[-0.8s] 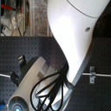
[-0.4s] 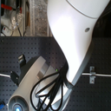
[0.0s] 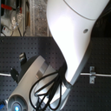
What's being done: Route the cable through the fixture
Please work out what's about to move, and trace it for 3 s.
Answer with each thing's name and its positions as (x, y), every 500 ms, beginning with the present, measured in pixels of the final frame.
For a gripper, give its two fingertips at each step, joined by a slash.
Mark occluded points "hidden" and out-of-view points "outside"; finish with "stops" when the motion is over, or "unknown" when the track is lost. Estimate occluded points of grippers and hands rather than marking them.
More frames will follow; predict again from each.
white cable: (55, 76) (55, 74) (55, 72) (55, 72) (55, 73) (55, 73) (55, 74)
robot gripper: (42, 76)/(42, 79) (42, 72)/(42, 75) (41, 69)/(41, 71) (41, 68)/(40, 71) (41, 70)/(41, 72) (40, 71)/(40, 74) (41, 72)/(40, 75)

